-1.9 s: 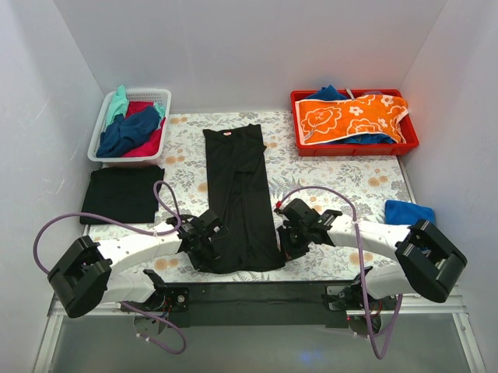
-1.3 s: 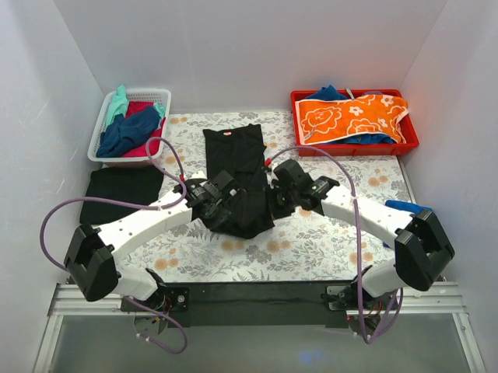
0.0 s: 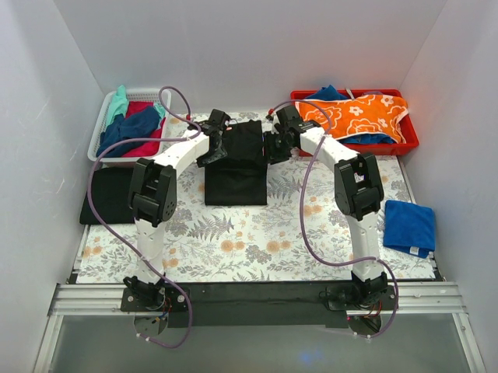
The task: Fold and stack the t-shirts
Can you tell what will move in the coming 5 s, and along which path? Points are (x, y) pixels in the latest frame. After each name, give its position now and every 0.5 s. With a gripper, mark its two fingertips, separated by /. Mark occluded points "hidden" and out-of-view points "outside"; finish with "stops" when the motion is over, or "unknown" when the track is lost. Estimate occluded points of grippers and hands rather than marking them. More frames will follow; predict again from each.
black t-shirt: (236, 165) (236, 165) (235, 165) (232, 162) (232, 162) (232, 162) (232, 162) (232, 162) (232, 163) (232, 168) (229, 179)
robot's left gripper: (204, 165)/(216, 160) (206, 178)/(210, 176) (211, 170)/(215, 169) (201, 148)/(205, 146) (195, 137)/(202, 133) (188, 180)/(206, 172) (194, 201)/(210, 193) (197, 198)/(212, 191) (204, 197)/(209, 194) (205, 203)/(206, 202) (199, 204)/(201, 203)
robot's right gripper: (263, 164)/(269, 163) (258, 176)/(263, 176) (250, 170)/(254, 169) (259, 145)/(264, 145) (270, 161)/(276, 161) (261, 188)/(273, 188) (251, 199)/(261, 199) (252, 200)/(262, 200) (253, 201)/(257, 201) (258, 206)/(258, 206) (266, 205)/(266, 205)

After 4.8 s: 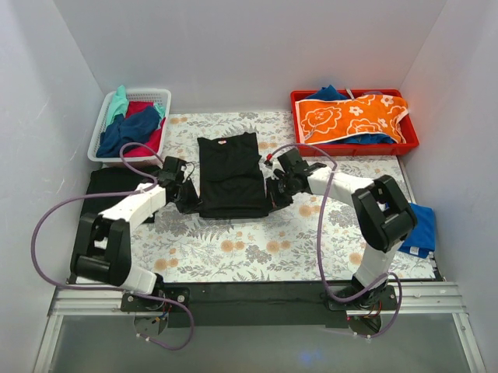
black t-shirt: (231, 176) (227, 183) (225, 187) (222, 185) (225, 175) (226, 173) (226, 173) (226, 172) (226, 165) stops
robot's left gripper: (202, 210)/(204, 209) (196, 196)/(198, 195) (192, 210)/(193, 209) (188, 188)/(190, 187) (196, 169)/(197, 168) (188, 152)/(197, 146) (194, 166)/(198, 164) (202, 163)/(205, 161) (205, 144)/(209, 142) (194, 147)/(205, 143) (187, 157)/(205, 150)
robot's right gripper: (265, 211)/(265, 211) (266, 200)/(266, 200) (264, 198)/(264, 198) (249, 167)/(249, 167) (251, 158)/(251, 158) (258, 148)/(263, 148) (246, 156)/(251, 155) (234, 164)/(239, 164) (249, 141)/(254, 142) (245, 151)/(250, 151) (242, 189)/(245, 189)

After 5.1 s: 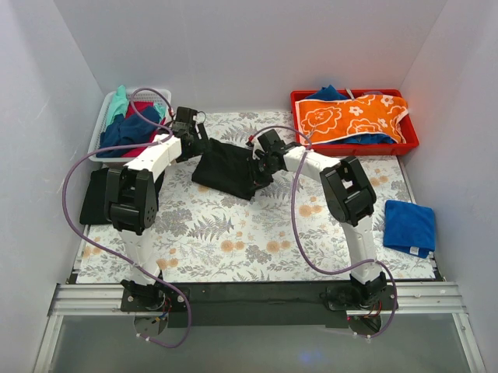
black t-shirt: (227, 169) (242, 183) (247, 187) (247, 187) (247, 187) (243, 187) (219, 187) (183, 188) (162, 193) (148, 193) (136, 193)
robot's left gripper: (188, 159)/(207, 152) (187, 174)/(206, 168) (190, 174)/(210, 167) (205, 186)/(223, 181) (218, 185)/(233, 179) (223, 188)/(225, 188) (194, 185)/(196, 185) (161, 182)/(162, 182) (138, 185)/(140, 185) (116, 190)/(118, 190) (101, 186)/(103, 186)
robot's right gripper: (245, 191)/(249, 191) (266, 207)/(267, 206) (270, 196)/(274, 195) (267, 179)/(275, 177) (273, 181)/(281, 180) (275, 184)/(282, 183) (274, 187)/(281, 186) (269, 186)/(275, 185) (270, 187)/(276, 186) (269, 191)/(273, 190) (267, 194)/(271, 194)

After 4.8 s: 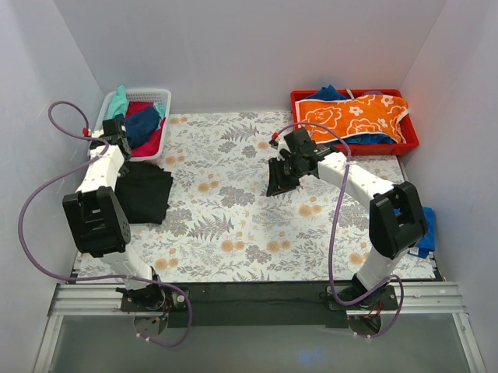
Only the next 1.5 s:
robot's left gripper: (106, 184)/(108, 184) (94, 192)/(96, 191) (86, 190)/(105, 177) (120, 160)/(141, 144)

